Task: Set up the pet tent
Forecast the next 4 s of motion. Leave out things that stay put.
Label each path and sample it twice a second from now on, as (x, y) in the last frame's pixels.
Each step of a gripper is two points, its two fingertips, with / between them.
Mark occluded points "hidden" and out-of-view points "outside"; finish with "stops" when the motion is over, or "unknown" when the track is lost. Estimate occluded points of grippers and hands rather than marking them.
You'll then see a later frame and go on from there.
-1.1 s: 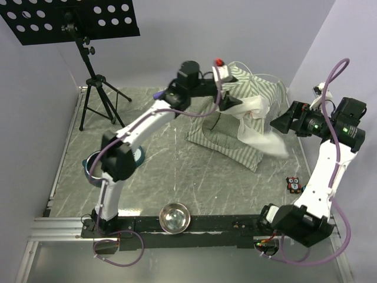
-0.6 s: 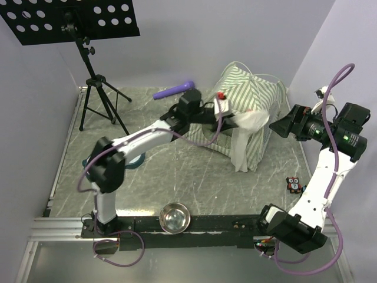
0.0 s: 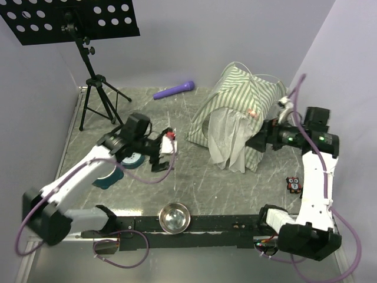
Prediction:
steel pet bowl: (175, 218) (175, 218) (171, 205) (150, 182) (128, 175) (106, 167) (94, 169) (81, 176) (76, 180)
teal double bowl holder: (113, 163) (113, 163) (113, 163) (113, 163) (113, 163) (113, 163) (105, 165) (91, 171) (85, 174)
robot's left gripper: (177, 147)/(175, 169) (174, 192)/(173, 209) (170, 195)/(170, 195) (105, 148)/(105, 148) (91, 155)/(93, 156) (90, 139)/(100, 151) (102, 143)/(109, 151) (66, 135)/(84, 144) (111, 113)/(132, 121)
robot's right gripper: (246, 143)/(259, 139) (238, 147)/(251, 141) (240, 149)/(254, 142) (239, 145)/(252, 140) (236, 143)/(249, 139) (236, 143)/(249, 139) (236, 144)/(249, 139) (236, 148)/(249, 142) (237, 160)/(252, 152)

